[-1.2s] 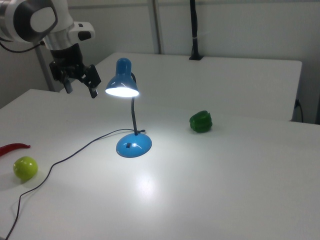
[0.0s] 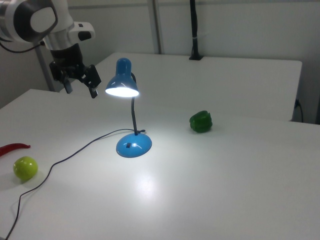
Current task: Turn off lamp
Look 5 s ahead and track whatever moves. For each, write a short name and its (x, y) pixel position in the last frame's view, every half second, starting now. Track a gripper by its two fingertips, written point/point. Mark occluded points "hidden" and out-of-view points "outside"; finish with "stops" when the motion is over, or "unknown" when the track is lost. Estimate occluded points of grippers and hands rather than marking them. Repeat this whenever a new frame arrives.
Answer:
gripper: (99, 97)/(77, 94) (95, 100)/(83, 98) (89, 100)/(89, 100) (90, 108)/(90, 108) (96, 126)/(95, 126) (106, 140)/(105, 140) (116, 147)/(116, 147) (126, 145)/(126, 145) (133, 145)/(132, 145) (136, 146)/(136, 146) (136, 149)/(136, 148)

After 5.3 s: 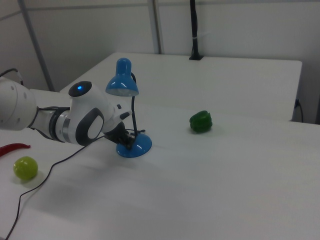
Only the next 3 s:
gripper: (136, 149)/(136, 149) (136, 149)/(136, 149) (131, 155)/(131, 155) (122, 152)/(111, 151) (112, 137)/(92, 132) (95, 112)/(76, 108) (90, 101)/(70, 97)

